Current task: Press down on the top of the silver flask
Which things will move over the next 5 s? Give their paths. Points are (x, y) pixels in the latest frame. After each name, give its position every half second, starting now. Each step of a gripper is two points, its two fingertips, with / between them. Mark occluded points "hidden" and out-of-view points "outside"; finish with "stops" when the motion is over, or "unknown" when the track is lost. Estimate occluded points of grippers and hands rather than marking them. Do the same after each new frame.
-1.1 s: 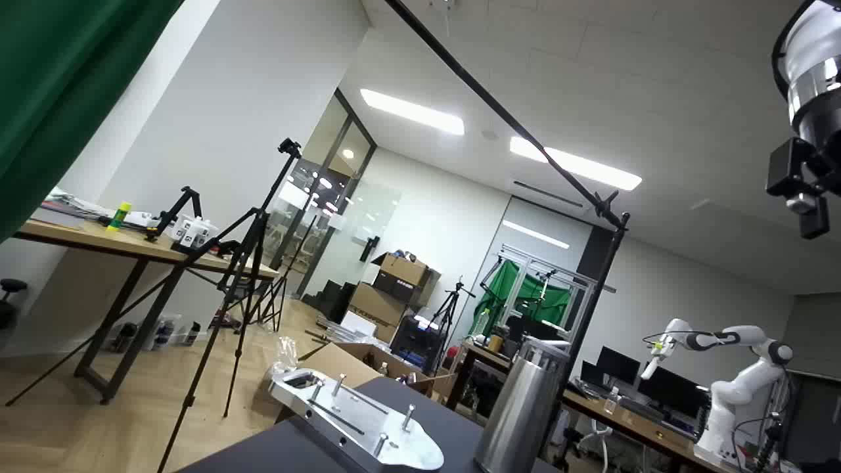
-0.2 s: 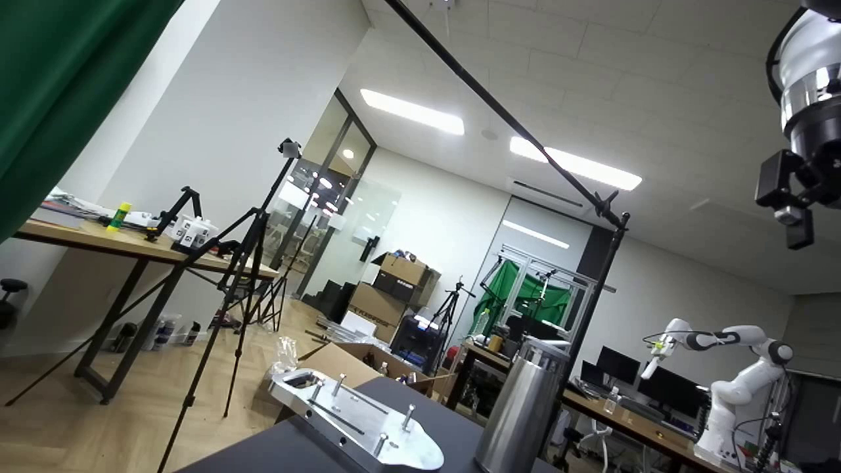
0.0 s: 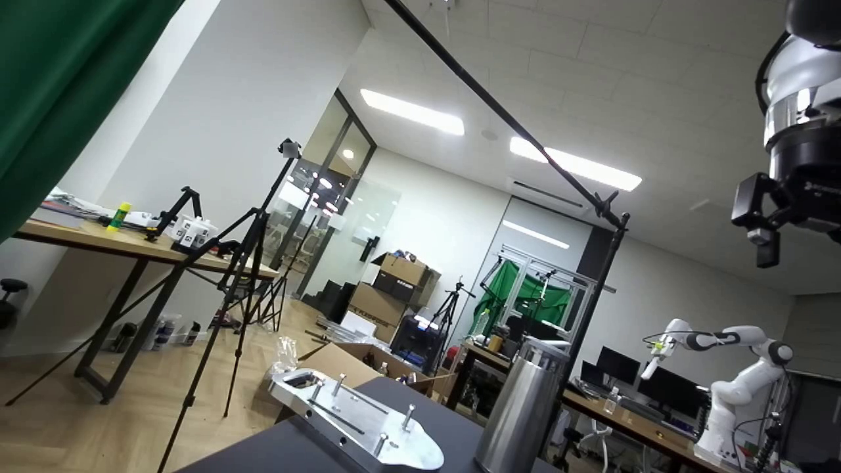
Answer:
black robot gripper: (767, 265)/(840, 285) (676, 294)/(714, 307) (619, 297)/(629, 302) (599, 297)/(607, 301) (589, 304)/(597, 307) (576, 323)/(584, 327) (570, 333)/(578, 337) (566, 341)/(574, 345) (564, 349)/(572, 353) (578, 332)/(587, 337) (602, 319)/(625, 329)

